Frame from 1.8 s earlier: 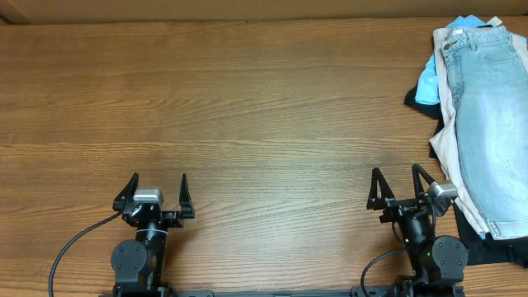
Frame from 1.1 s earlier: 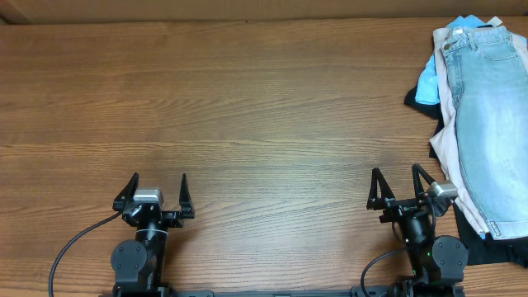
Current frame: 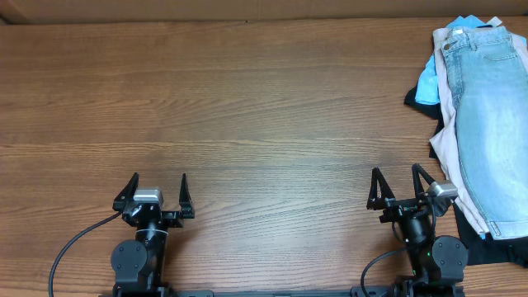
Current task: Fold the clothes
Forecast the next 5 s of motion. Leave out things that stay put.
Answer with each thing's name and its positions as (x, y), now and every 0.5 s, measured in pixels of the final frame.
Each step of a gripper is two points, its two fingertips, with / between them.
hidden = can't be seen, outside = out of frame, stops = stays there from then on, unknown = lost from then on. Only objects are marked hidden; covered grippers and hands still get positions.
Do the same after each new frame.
robot's left gripper: (138, 174)/(183, 175) (138, 174)/(183, 175) (138, 174)/(183, 175) (138, 174)/(183, 175) (138, 174)/(183, 175) (136, 168)/(182, 170) (130, 166)/(180, 170) (132, 132)/(183, 138) (143, 117)/(190, 119) (152, 120)/(195, 120) (157, 123)/(198, 122)
robot's right gripper: (374, 171)/(413, 167) (374, 171)/(413, 167) (374, 171)/(413, 167) (374, 171)/(413, 167) (375, 171)/(414, 167) (377, 169)/(417, 165) (383, 169)/(427, 163) (395, 146)/(444, 143) (398, 94)/(447, 99) (427, 90)/(469, 106) (500, 99)/outside

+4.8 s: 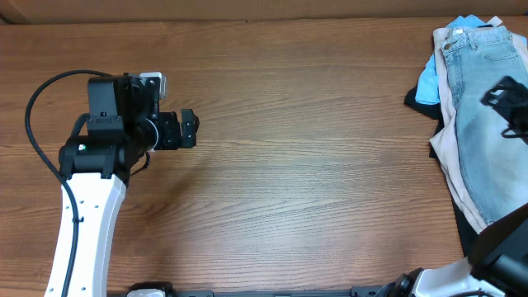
light blue denim shorts: (494, 131) (494, 131) (494, 131) (494, 131) (456, 139) (418, 147) (340, 148) (340, 148) (340, 148) (334, 149) (328, 150)
robot's left gripper: (155, 121)/(197, 121) (159, 125)/(200, 124) (159, 124)/(199, 123) (159, 124)/(199, 123) (163, 121)/(195, 120) (140, 104)/(175, 101) (124, 113)/(164, 107) (128, 119)/(168, 112) (133, 125)/(171, 117) (133, 122)/(169, 115) (102, 82)/(142, 75)
robot's right gripper: (490, 96)/(524, 124) (488, 103)/(512, 130) (453, 111)/(482, 129) (461, 118)/(481, 130) (464, 126)/(464, 126) (395, 90)/(395, 90) (278, 124)/(296, 120) (359, 83)/(382, 88) (352, 107)/(370, 112) (357, 109)/(357, 110) (293, 68)/(294, 68)

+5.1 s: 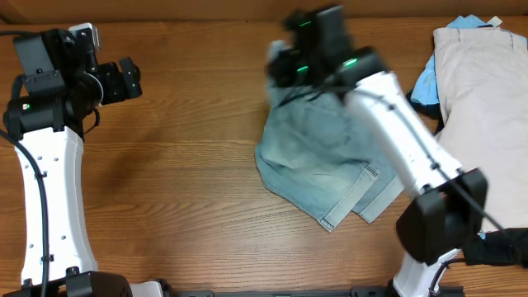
light blue denim shorts: (327, 150) (266, 162) (229, 168) stops
robot's left gripper: (96, 79)/(139, 71) (43, 93)/(89, 77) (83, 94)/(127, 87) (120, 106)/(158, 102) (124, 110)/(161, 105) stops
robot's right gripper: (260, 75)/(261, 75) (153, 213)/(169, 198) (257, 126)/(283, 123) (294, 134)/(320, 135) (292, 141)/(317, 136) (308, 153)/(310, 153) (295, 161)/(315, 152) (292, 161)/(303, 151) (294, 162)/(302, 154) (299, 161)/(299, 161) (289, 203)/(289, 203)

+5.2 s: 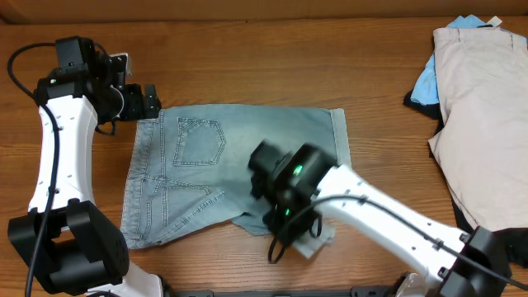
light blue denim shorts: (229, 172) (230, 181) (230, 181) (230, 181) (230, 179) (226, 134) stops
robot's left gripper: (122, 110)/(160, 105) (119, 110)/(157, 106) (159, 136)/(187, 133) (173, 145)/(201, 141) (179, 145)/(208, 140) (181, 85)/(211, 82) (176, 61)/(209, 57) (143, 48)/(186, 41) (136, 98)/(178, 90) (137, 130)/(178, 124) (141, 137)/(182, 130)
robot's right gripper: (284, 237)/(284, 237) (272, 232)/(305, 224) (314, 144)/(345, 148) (312, 156)/(341, 157) (311, 141)/(337, 141) (315, 94)/(338, 95) (321, 67)/(355, 70) (325, 100)/(362, 104) (292, 143)/(331, 142) (289, 198)/(322, 197) (294, 203)/(318, 204)

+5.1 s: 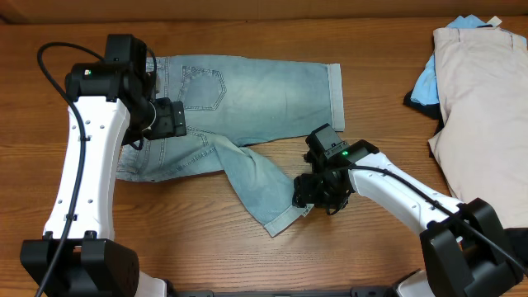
light blue denim shorts: (225, 130) (227, 128) (228, 127) (229, 117) (233, 122) (236, 125) (236, 126) (236, 126) (239, 124) (248, 120) (248, 120)
robot's left gripper: (141, 137)/(182, 130) (139, 137)/(184, 130) (139, 137)/(184, 130) (140, 135)/(184, 128) (140, 135)/(184, 128) (139, 136)/(184, 131) (140, 135)/(184, 130) (140, 130)/(184, 125) (140, 130)/(184, 126) (143, 143)/(186, 139) (147, 182)/(191, 168)
robot's right gripper: (294, 204)/(317, 204) (297, 206)/(308, 206) (293, 194)/(299, 197) (320, 132)/(320, 132) (337, 166)/(343, 167) (346, 155)/(369, 166) (337, 142)/(355, 151) (334, 139)/(339, 141) (350, 125)/(350, 125) (354, 145)/(378, 154) (370, 138)/(397, 150)

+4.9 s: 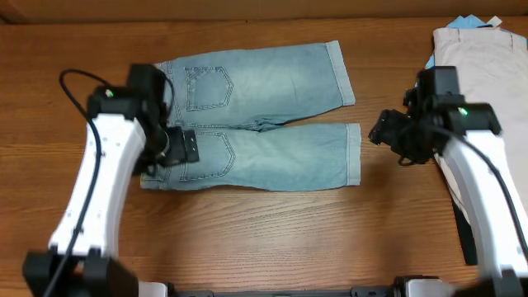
light blue denim shorts: (248, 120) (248, 120) (248, 120) (248, 121) (248, 121) (241, 124) (237, 136) (236, 152) (232, 153) (228, 149) (225, 148)
robot's left gripper: (148, 170)/(192, 160) (138, 200)/(162, 174) (145, 198)/(160, 176) (155, 181)/(156, 181) (156, 182)/(157, 182) (158, 201)/(159, 200) (139, 195)/(140, 194) (125, 208)/(127, 207) (133, 201)/(134, 200) (132, 189)/(133, 188) (103, 163)/(131, 131)
robot's right gripper: (370, 136)/(396, 147) (355, 151)/(382, 160) (350, 160)/(377, 169) (346, 172)/(366, 179) (338, 182)/(357, 189) (352, 187)/(353, 187) (367, 165)/(367, 166) (370, 145)/(371, 145) (339, 107)/(340, 107) (319, 85)/(320, 85) (298, 83)/(331, 85)

